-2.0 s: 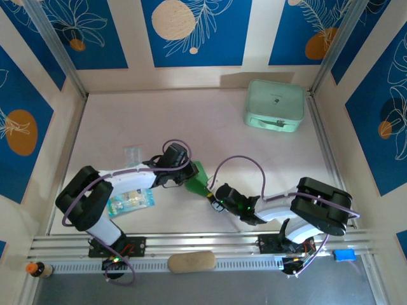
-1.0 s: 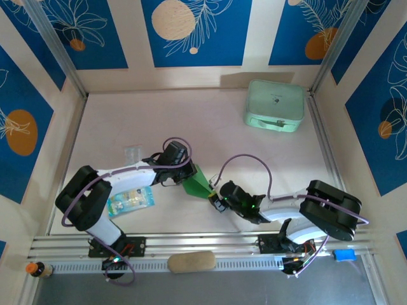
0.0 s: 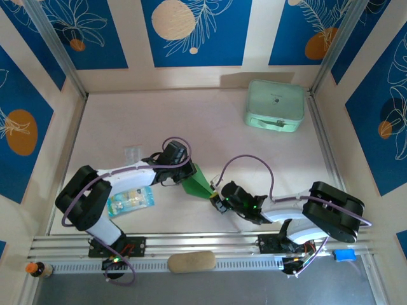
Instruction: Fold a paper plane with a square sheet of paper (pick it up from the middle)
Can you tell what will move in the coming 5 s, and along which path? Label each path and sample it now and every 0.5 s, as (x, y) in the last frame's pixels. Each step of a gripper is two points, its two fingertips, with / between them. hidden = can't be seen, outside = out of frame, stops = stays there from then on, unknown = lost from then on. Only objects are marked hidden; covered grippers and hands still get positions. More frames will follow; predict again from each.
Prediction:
robot's left gripper: (194, 171)/(194, 171) (194, 171)/(194, 171) (193, 172)/(194, 171) (182, 174)/(191, 167) (178, 175)/(190, 167) (183, 176)/(188, 173) (185, 175)/(185, 175) (185, 175)/(185, 175) (185, 175)/(185, 175) (183, 176)/(187, 173) (174, 173)/(184, 166)
robot's right gripper: (213, 196)/(216, 193) (213, 196)/(217, 193) (214, 195)/(215, 195) (209, 196)/(209, 196) (208, 199)/(209, 198) (208, 200)/(210, 198) (208, 200)/(212, 196) (207, 199)/(211, 195) (208, 198)/(210, 196) (208, 197)/(209, 196) (206, 198)/(207, 197)

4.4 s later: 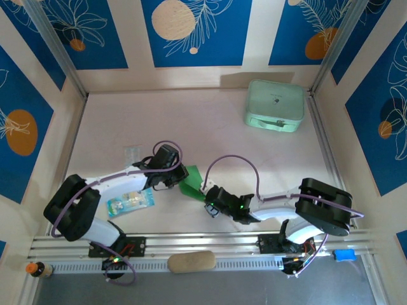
green folded paper: (193, 183) (193, 183) (194, 184) (198, 183) (201, 182) (204, 182) (206, 181) (203, 181) (199, 182) (196, 183) (195, 182)
robot's left gripper: (185, 175)/(186, 174) (175, 173)/(185, 166) (179, 174)/(184, 171) (189, 177)/(190, 176) (199, 176)/(199, 175) (200, 177)/(201, 176) (198, 177)/(199, 177) (196, 183)/(196, 183) (191, 187)/(191, 187) (183, 184)/(190, 181) (179, 171)/(193, 165)

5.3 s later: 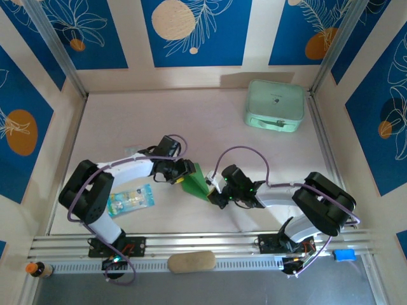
robot's left gripper: (183, 178)/(193, 173) (189, 175)/(189, 175) (189, 176)/(189, 176) (188, 176)/(188, 176) (188, 175)/(188, 175) (188, 175)/(188, 175) (188, 175)/(188, 175) (180, 172)/(187, 167) (183, 170)/(184, 169) (195, 176)/(195, 176) (199, 175)/(199, 175)
robot's right gripper: (209, 196)/(210, 195) (206, 197)/(210, 192) (206, 193)/(209, 189) (207, 192)/(208, 190) (205, 194)/(208, 190) (204, 194)/(207, 190) (205, 192)/(207, 191) (205, 192)/(206, 192) (202, 192)/(202, 192) stops

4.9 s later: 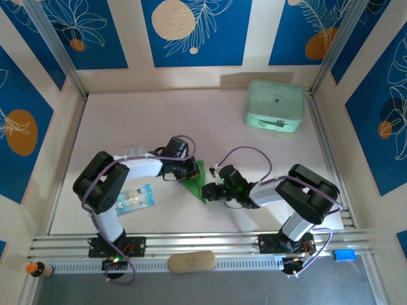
robot's right gripper: (202, 191)/(203, 191) (202, 191)/(203, 191) (202, 191)/(202, 191) (203, 191)/(203, 191) (203, 191)/(203, 191) (203, 191)/(203, 191) (203, 192)/(204, 192) (206, 198)/(206, 198) (207, 200)/(208, 200) (208, 205)/(209, 205) (206, 189)/(207, 189)

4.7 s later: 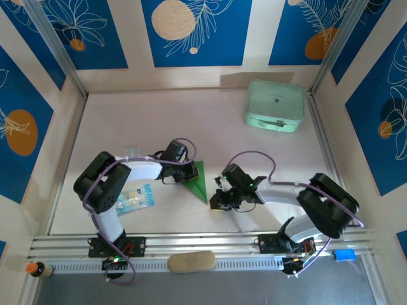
robot's left gripper: (197, 176)/(197, 176) (197, 176)/(197, 176) (197, 176)/(197, 176) (196, 177)/(196, 177) (196, 177)/(196, 177) (196, 177)/(196, 177) (195, 177)/(195, 177) (198, 179)/(198, 179) (196, 178)/(196, 178) (185, 167)/(185, 167) (184, 157)/(185, 157)
robot's right gripper: (211, 207)/(213, 207) (199, 185)/(199, 185) (199, 194)/(200, 194) (204, 201)/(205, 201) (210, 206)/(210, 206) (198, 187)/(198, 187) (202, 191)/(202, 191) (204, 192)/(204, 192) stops

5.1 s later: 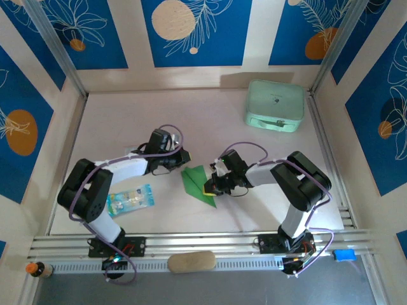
robot's left gripper: (190, 159)/(190, 159) (193, 174)/(193, 174) (193, 174)/(193, 174) (193, 175)/(193, 175) (193, 175)/(193, 175) (193, 175)/(193, 175) (191, 175)/(191, 175) (191, 175)/(191, 175) (191, 175)/(191, 175) (190, 175)/(190, 175) (184, 169)/(189, 166)
robot's right gripper: (205, 192)/(205, 192) (205, 190)/(205, 190) (197, 187)/(197, 187) (206, 198)/(207, 198) (212, 200)/(213, 200) (218, 209)/(219, 209) (216, 201)/(222, 204) (215, 205)/(221, 208) (212, 200)/(218, 204) (213, 197)/(216, 198) (217, 196)/(217, 196)

